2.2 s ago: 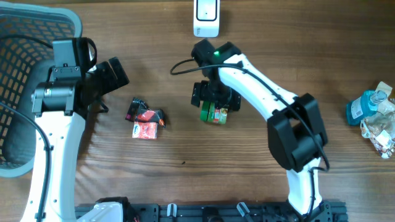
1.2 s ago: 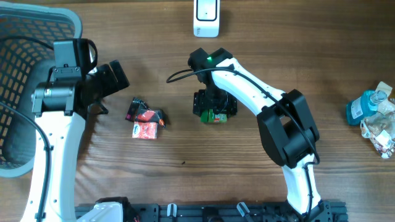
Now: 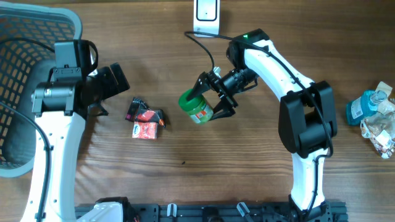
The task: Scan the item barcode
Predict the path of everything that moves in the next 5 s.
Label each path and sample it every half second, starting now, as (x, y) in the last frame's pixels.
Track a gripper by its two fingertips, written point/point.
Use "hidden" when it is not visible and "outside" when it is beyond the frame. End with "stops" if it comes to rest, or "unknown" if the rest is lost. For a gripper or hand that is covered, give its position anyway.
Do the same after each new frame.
green-lidded jar: (196, 106) (195, 76) (200, 36) (201, 12) (198, 6) (198, 6) (199, 6) hidden hidden hidden (350, 83)
robot's right gripper: (188, 100)/(204, 119) (183, 87)/(198, 98) (190, 41)/(210, 40) (197, 5)/(221, 1) (190, 6)/outside (191, 11)/(214, 4) (194, 13)/(217, 7) outside (324, 42)/(348, 59) (338, 73)/(356, 90) (352, 38)/(376, 59)

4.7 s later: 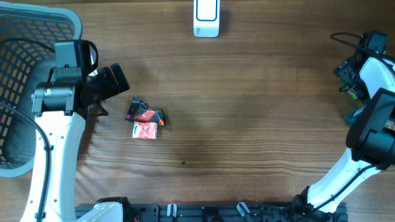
small pink tissue pack: (145, 130) (145, 130) (145, 130) (145, 130) (143, 132) (144, 132) (146, 132) (151, 134) (170, 125) (196, 110) (209, 113)
black and red packet: (145, 113) (145, 113) hidden hidden hidden hidden hidden hidden hidden (140, 106) (140, 106)
robot's left gripper: (89, 91)/(121, 78) (90, 86)/(122, 73) (118, 110)/(150, 105) (135, 128)/(165, 126) (128, 131)/(157, 128) (133, 135)/(160, 127) (135, 134)/(155, 125) (145, 141)/(162, 131) (154, 143)/(167, 133) (191, 117)/(199, 101) (194, 101)/(205, 79)
robot's right gripper: (347, 75)/(368, 95) (324, 18)/(356, 37) (311, 26)/(345, 44) (307, 28)/(342, 45) (305, 28)/(340, 46) stops

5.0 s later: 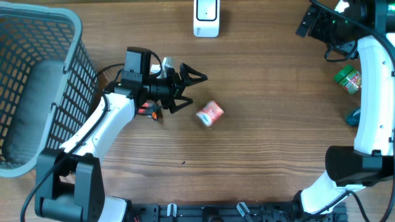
small pink tissue pack: (210, 113) (206, 110) (206, 110) (206, 110) (206, 110) (206, 110) (207, 110) (210, 114) (199, 112) (186, 104) (167, 93)
robot's left gripper: (193, 99)/(205, 79) (136, 65)/(158, 49) (89, 55)/(115, 38) (92, 52)/(124, 44) (92, 52)/(124, 44) (92, 53)/(124, 45) stops
robot's right gripper: (301, 30)/(336, 45) (265, 58)/(297, 59) (208, 104)/(231, 87) (194, 115)/(214, 96) (195, 117)/(214, 99) (198, 116)/(218, 99) (200, 112)/(218, 101) (197, 114)/(216, 106) (187, 111)/(207, 117) (176, 96)/(189, 113) (175, 72)/(190, 81)

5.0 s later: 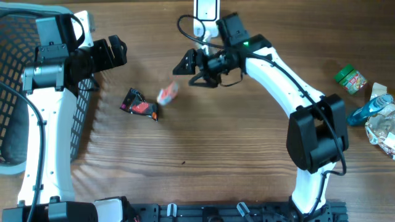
small pink tissue pack: (167, 93) (170, 115) (170, 115) (170, 115) hidden hidden hidden hidden hidden (182, 88) (177, 93)
robot's right gripper: (175, 72)/(190, 81) (182, 88)/(209, 85) (162, 112)/(191, 107) (158, 107)/(187, 108) (160, 115)/(188, 116) (155, 118)/(181, 113) (166, 116)/(183, 112) (182, 81)/(199, 77) (170, 18)/(195, 6) (175, 42)/(205, 29) (184, 76)/(213, 83)

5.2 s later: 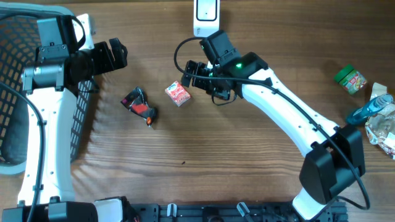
small pink tissue pack: (177, 93) (177, 93) (177, 93) (177, 94) (178, 96) (181, 92) hidden hidden (188, 15) hidden hidden
robot's right gripper: (182, 79)/(210, 90) (170, 87)/(193, 101) (164, 83)/(184, 102) (170, 88)/(187, 103) (170, 92)/(186, 99) (173, 94)/(191, 90) (173, 85)/(184, 82) (192, 54)/(203, 51) (185, 25)/(193, 12) (182, 26)/(190, 5) outside

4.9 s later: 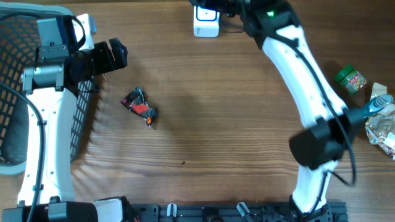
small pink tissue pack: hidden hidden (206, 4) (207, 5) (203, 5) hidden hidden hidden (362, 100) hidden (359, 104)
robot's right gripper: outside outside/(196, 5) outside/(200, 11) outside/(203, 10) (199, 2)/(196, 17) outside (306, 4)/(317, 17) outside outside (288, 22)/(319, 35) (211, 88)/(227, 78)

